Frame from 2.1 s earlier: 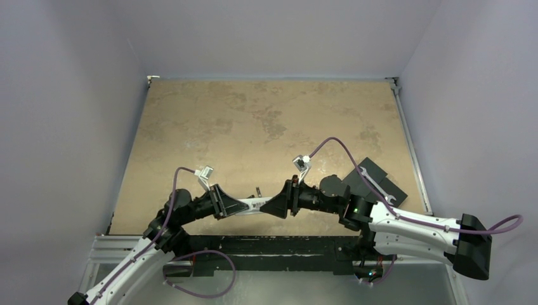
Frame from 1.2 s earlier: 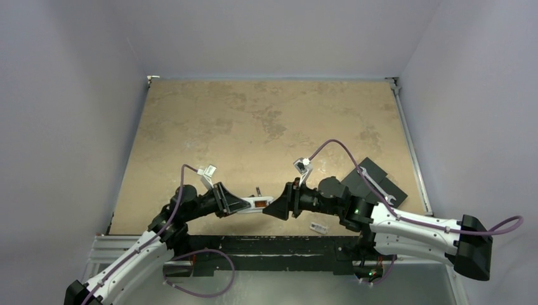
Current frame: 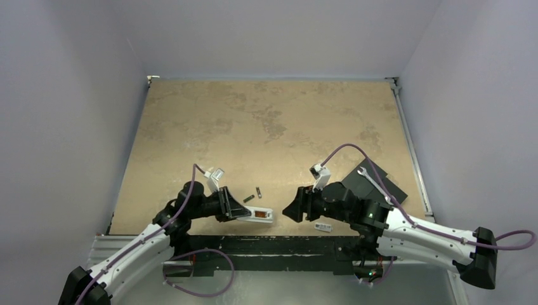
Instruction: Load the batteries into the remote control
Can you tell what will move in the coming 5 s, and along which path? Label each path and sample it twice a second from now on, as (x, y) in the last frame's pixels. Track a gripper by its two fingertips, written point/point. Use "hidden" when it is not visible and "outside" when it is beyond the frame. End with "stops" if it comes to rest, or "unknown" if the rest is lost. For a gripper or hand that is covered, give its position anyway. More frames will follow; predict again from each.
robot's left gripper: (249, 214)/(250, 213) (249, 214)/(250, 213) (249, 217)/(250, 216) (244, 221)/(253, 216) (243, 221)/(254, 214) (241, 220)/(256, 215) (241, 220)/(259, 216) (247, 222)/(265, 219) (244, 216)/(264, 215) (239, 213)/(259, 212) (236, 203)/(255, 204)
robot's right gripper: (283, 211)/(295, 208) (282, 209)/(295, 204) (280, 208)/(294, 204) (279, 209)/(293, 204) (279, 208)/(293, 204) (279, 209)/(293, 204) (279, 208)/(294, 203) (280, 206)/(295, 202) (281, 207)/(296, 203) (276, 207)/(292, 202) (268, 201)/(282, 196)

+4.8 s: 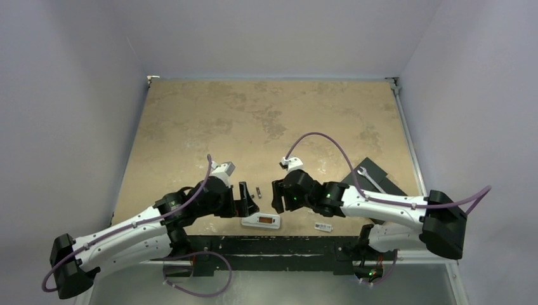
robot's left gripper: (238, 209)/(258, 209) (232, 195)/(251, 198) (225, 181)/(243, 190) (221, 179)/(239, 190) (220, 178)/(237, 190) (220, 178)/(238, 190) (219, 178)/(238, 189) (219, 177)/(238, 188) (220, 176)/(238, 187) (219, 176)/(238, 187) (215, 175)/(234, 186)
robot's right gripper: (273, 204)/(287, 199) (263, 199)/(276, 194) (257, 195)/(266, 192) (254, 194)/(261, 192) (255, 194)/(261, 191) (256, 193)/(260, 192) (257, 193)/(259, 192) (262, 191)/(264, 190) (267, 198)/(268, 196) (265, 208)/(266, 206) (267, 216)/(268, 215)

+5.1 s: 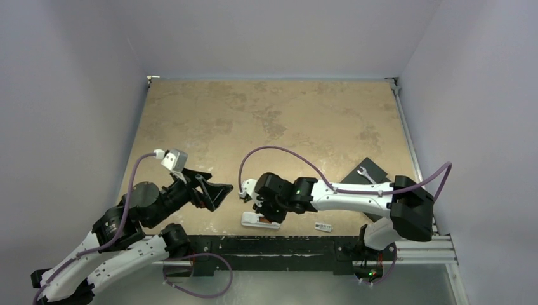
robot's left gripper: (213, 175)/(232, 186) (211, 174)/(229, 185) (210, 174)/(229, 185) (210, 174)/(229, 185) (210, 174)/(229, 185) (210, 174)/(229, 185) (210, 174)/(229, 185) (210, 174)/(229, 185) (211, 175)/(229, 185) (219, 177)/(237, 186) (227, 191)/(245, 194)
robot's right gripper: (269, 219)/(270, 217) (271, 224)/(272, 222) (271, 223)/(272, 222) (270, 223)/(270, 221) (269, 224)/(270, 221) (267, 224)/(268, 220) (265, 223)/(266, 218) (263, 222)/(264, 216) (266, 219)/(269, 213) (274, 216)/(279, 211) (275, 212)/(282, 209)

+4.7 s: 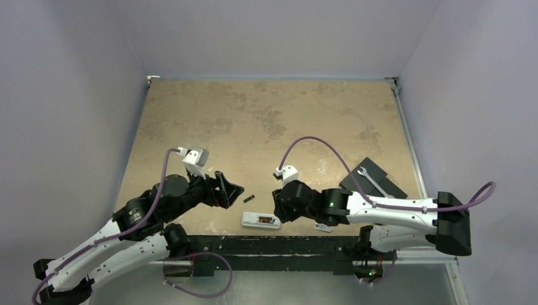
robot's left gripper: (224, 182)/(243, 189) (229, 199)/(248, 201) (235, 211)/(252, 211) (238, 216)/(251, 216) (241, 218)/(252, 218) stops
robot's right gripper: (275, 212)/(282, 208) (275, 213)/(281, 211) (271, 215)/(276, 214) (270, 217)/(275, 216) (270, 218)/(275, 217) (270, 219)/(274, 219) (271, 220)/(274, 219) stops

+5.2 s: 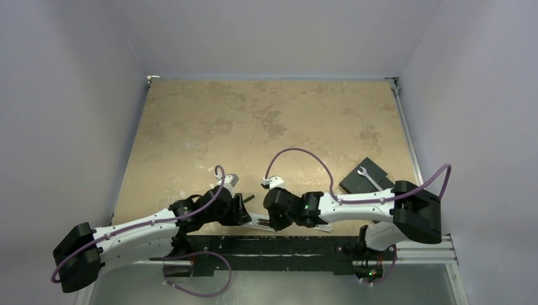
white remote control: (260, 222) (260, 222) (260, 222) (261, 222) (261, 222) (260, 222) (260, 222) (259, 223) (258, 223) (257, 217) (252, 211)
robot's left gripper: (244, 219)/(251, 219) (245, 218)/(252, 218) (244, 218)/(252, 218) (242, 219)/(252, 219) (238, 220)/(252, 220) (233, 220)/(249, 219) (231, 220)/(247, 218) (231, 220)/(247, 218) (230, 217)/(246, 214) (226, 209)/(241, 205) (222, 204)/(235, 199)
robot's right gripper: (271, 225)/(271, 224) (268, 227)/(268, 227) (266, 222)/(270, 220) (264, 222)/(273, 216) (264, 227)/(279, 215) (265, 231)/(278, 217) (266, 230)/(277, 218) (267, 234)/(277, 224) (267, 235)/(278, 227) (262, 228)/(270, 224) (261, 222)/(264, 224)

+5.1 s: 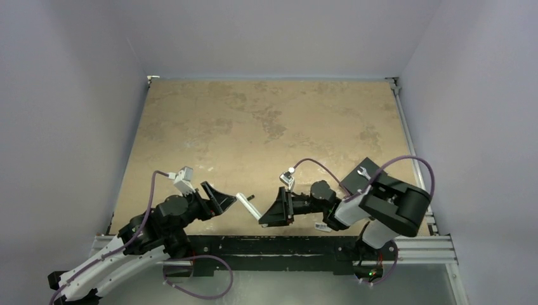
white remote control: (251, 210) (246, 199) (246, 180) (249, 157) (256, 153) (259, 164) (262, 173) (265, 181) (265, 194) (261, 213) (259, 217)
small dark battery: hidden hidden hidden (260, 188) (233, 174) (216, 170) (208, 168) stops
robot's left gripper: (222, 203)/(235, 199) (222, 203)/(235, 199) (221, 203)/(233, 198) (219, 201)/(231, 196) (218, 201)/(230, 195) (216, 201)/(229, 195) (215, 200)/(228, 194) (206, 192)/(219, 187) (191, 185)/(206, 181) stops
robot's right gripper: (261, 222)/(263, 225) (256, 212)/(255, 217) (256, 196)/(251, 201) (258, 174)/(249, 180) (268, 167)/(255, 173) (267, 183)/(257, 188) (263, 192)/(260, 191) (269, 193)/(277, 187) (274, 210)/(284, 199) (274, 221)/(280, 206) (271, 224)/(276, 210)

